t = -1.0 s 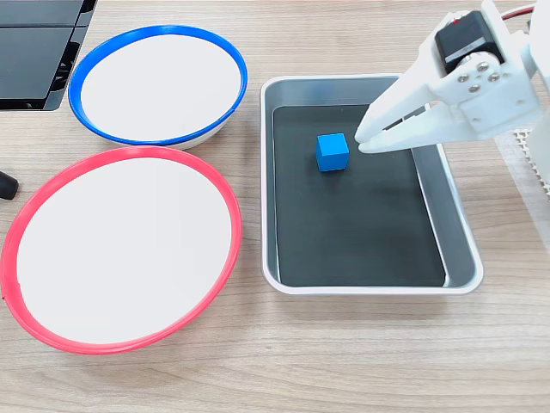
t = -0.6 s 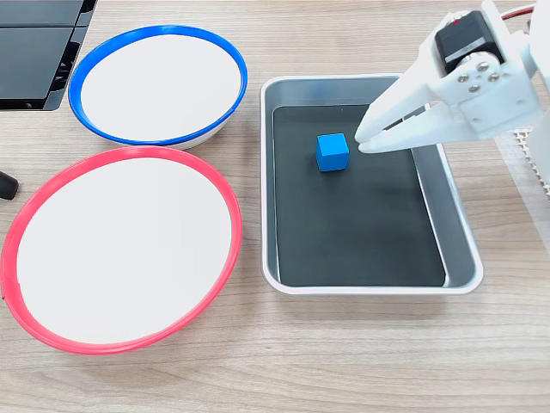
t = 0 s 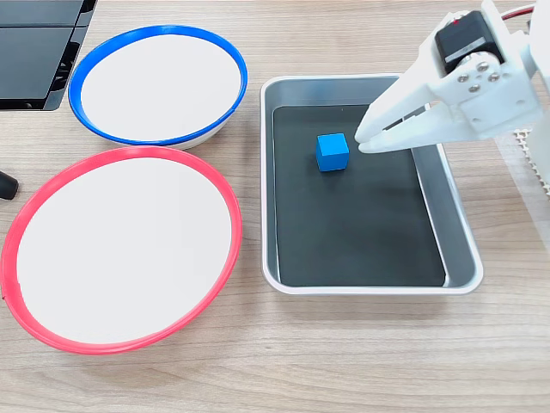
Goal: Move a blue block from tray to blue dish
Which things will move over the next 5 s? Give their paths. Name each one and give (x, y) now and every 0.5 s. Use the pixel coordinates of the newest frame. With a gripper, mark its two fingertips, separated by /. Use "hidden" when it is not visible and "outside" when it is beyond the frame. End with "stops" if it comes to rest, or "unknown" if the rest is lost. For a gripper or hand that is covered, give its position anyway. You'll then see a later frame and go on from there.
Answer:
blue block: (333, 152) (333, 152) (335, 152) (339, 151) (348, 128) hidden (163, 47) (153, 96) (148, 112) stops
white robot gripper: (357, 139)/(360, 149) (365, 96)/(372, 101) (350, 106)/(373, 104) (322, 160)/(369, 148) (330, 140)/(367, 132) outside (147, 49)/(185, 55) (108, 59)/(147, 63) (57, 8)/(101, 25) outside (355, 127)/(359, 136)

